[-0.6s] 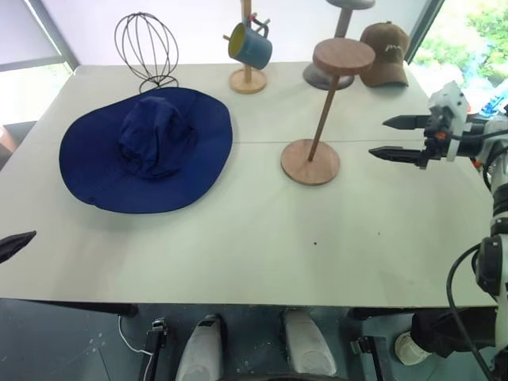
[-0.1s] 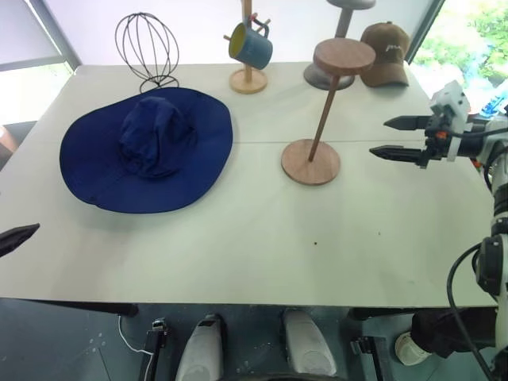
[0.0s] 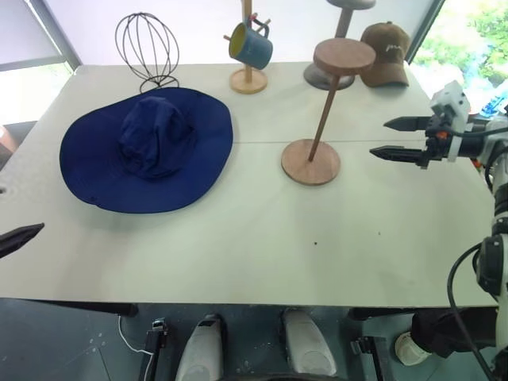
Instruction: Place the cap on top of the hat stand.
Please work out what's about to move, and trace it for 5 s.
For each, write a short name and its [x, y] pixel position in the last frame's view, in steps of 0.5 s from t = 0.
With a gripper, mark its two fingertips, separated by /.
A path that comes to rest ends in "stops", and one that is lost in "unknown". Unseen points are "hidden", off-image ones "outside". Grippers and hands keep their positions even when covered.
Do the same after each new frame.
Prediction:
navy wide-brimmed hat: [147, 149] [154, 147] [161, 145] [166, 144] [174, 122] [211, 47] [292, 31] [380, 51] [376, 87] [371, 123] [363, 128]
left gripper: [6, 190]/[44, 224] [73, 183]/[97, 217] [129, 176]/[142, 209] [145, 172]/[155, 198] [151, 157]/[154, 161] [162, 62]/[163, 67] [217, 18]/[219, 25] [304, 38]/[304, 44] [292, 88]/[291, 93] [279, 139]/[278, 143] [276, 141]/[274, 145]
right gripper: [383, 125]/[369, 151] [370, 150]/[366, 184] [361, 167]/[365, 209] [366, 154]/[367, 197] [384, 133]/[382, 174] [417, 117]/[407, 159] [446, 100]/[430, 141] outside outside [500, 131]/[485, 168] outside

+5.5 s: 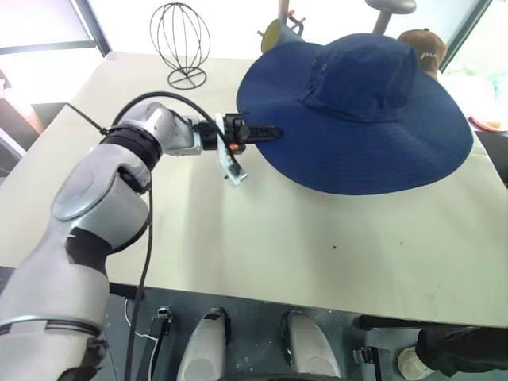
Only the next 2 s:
navy wide-brimmed hat: [356, 117] [359, 121] [343, 111] stops
left gripper: [283, 132]/[281, 136] [271, 149]/[269, 152] [280, 126]/[279, 130] [279, 141]/[276, 145] [257, 110]/[248, 146]
right gripper: outside outside [506, 120]/[487, 149] [505, 120]/[477, 149] [497, 118]/[469, 148]

